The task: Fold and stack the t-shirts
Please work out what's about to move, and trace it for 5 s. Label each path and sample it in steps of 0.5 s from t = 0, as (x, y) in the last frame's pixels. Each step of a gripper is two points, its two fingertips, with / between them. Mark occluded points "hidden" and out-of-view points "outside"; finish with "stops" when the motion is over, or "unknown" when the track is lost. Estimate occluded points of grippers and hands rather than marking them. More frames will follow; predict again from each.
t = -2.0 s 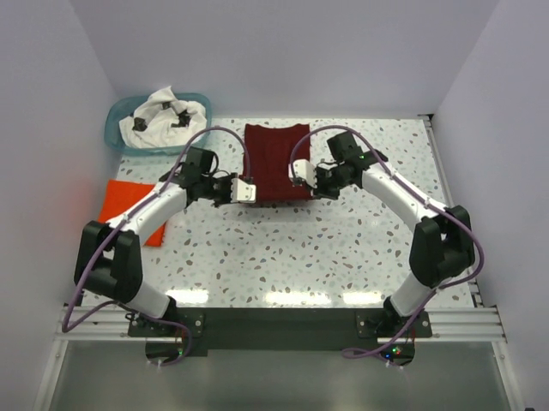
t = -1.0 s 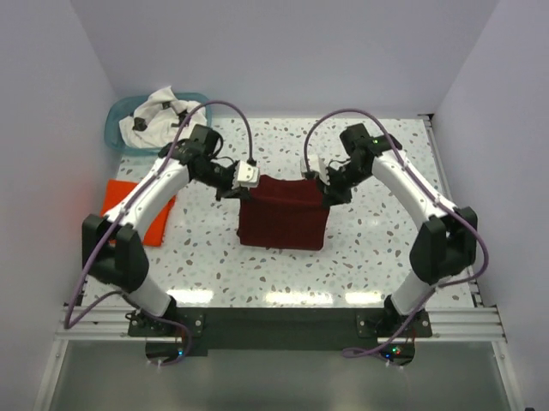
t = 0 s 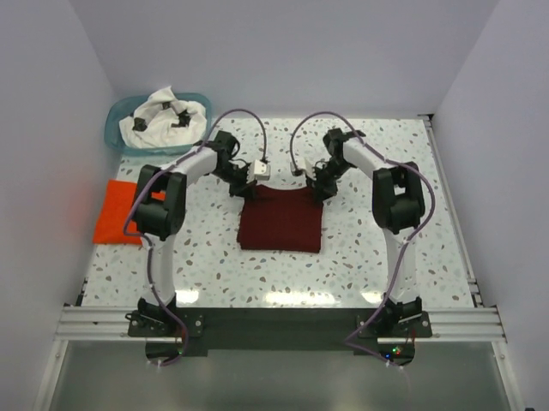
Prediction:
dark red t-shirt: (280, 219) (275, 251) (274, 252) (274, 252) (276, 250) (277, 248) (278, 247) (279, 247) (279, 246) (281, 243) (282, 240)
robot's left gripper: (255, 200)/(255, 200) (251, 210)/(250, 222) (278, 223)/(276, 234) (278, 230)/(278, 230) (280, 226)/(280, 226) (283, 209)/(283, 209) (279, 195)/(279, 208) (255, 186)/(258, 202) (253, 193)/(256, 206) (252, 202)/(254, 213) (250, 209)/(250, 209)
robot's right gripper: (315, 203)/(315, 203) (310, 216)/(311, 213) (293, 198)/(294, 198) (280, 207)/(280, 207) (276, 231)/(277, 231) (280, 237)/(280, 237) (284, 230)/(285, 230) (298, 194)/(302, 186) (315, 215)/(318, 206) (316, 224)/(316, 218) (316, 212)/(316, 212)

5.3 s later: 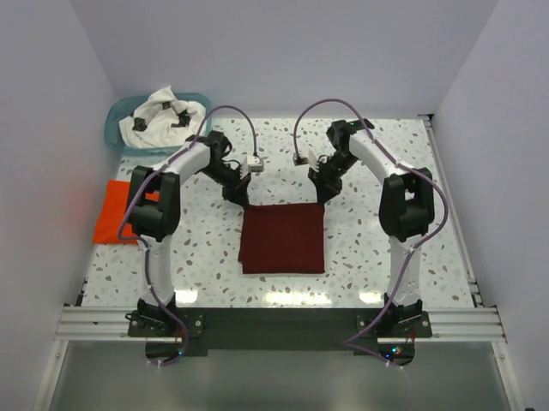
dark red t-shirt: (283, 239) (281, 224) (281, 216) (281, 216) (280, 217) (284, 217) (285, 218) (285, 217) (288, 214) (283, 215) (274, 219)
robot's left gripper: (249, 208)/(249, 208) (247, 193)/(247, 193) (237, 171)/(244, 177) (269, 237)/(273, 237) (257, 245)/(261, 240) (215, 206)/(222, 204) (194, 210)/(211, 204) (195, 220)/(212, 213) (205, 226)/(221, 215) (235, 223)/(248, 209) (254, 228)/(262, 215)
robot's right gripper: (319, 205)/(319, 205) (320, 199)/(320, 199) (311, 187)/(322, 177) (287, 240)/(292, 241) (304, 243)/(309, 246) (307, 212)/(315, 209) (255, 249)/(261, 235) (256, 254)/(259, 243) (261, 237)/(261, 237) (254, 233)/(254, 232) (244, 234)/(244, 234)

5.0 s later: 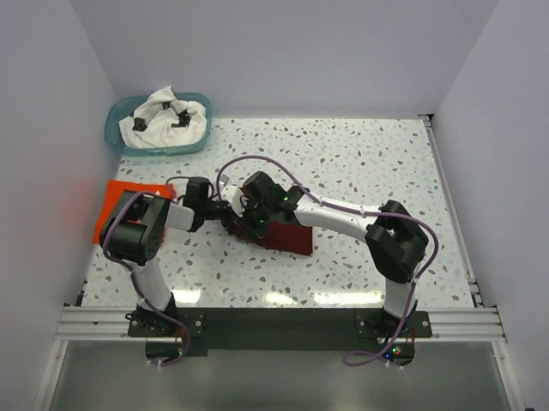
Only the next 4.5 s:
dark red t-shirt: (274, 219) (264, 218) (221, 207) (186, 197) (169, 189) (155, 190) (145, 198) (135, 207) stops
robot's left gripper: (254, 227)/(262, 214) (248, 215)/(250, 214) (209, 204)/(212, 204) (176, 193)/(179, 194) (159, 190)/(163, 191) (146, 181)/(149, 181) (131, 196)/(134, 196) (109, 203)/(130, 203) (92, 163)/(124, 169) (186, 128)/(212, 141)
robot's right gripper: (245, 235)/(245, 235) (240, 240)/(245, 226) (268, 216)/(280, 192) (277, 221)/(289, 196) (281, 225)/(292, 200) (282, 226)/(293, 201) (282, 225)/(293, 200) (283, 226)/(294, 200) (298, 206)/(314, 184) (329, 180)/(352, 169)

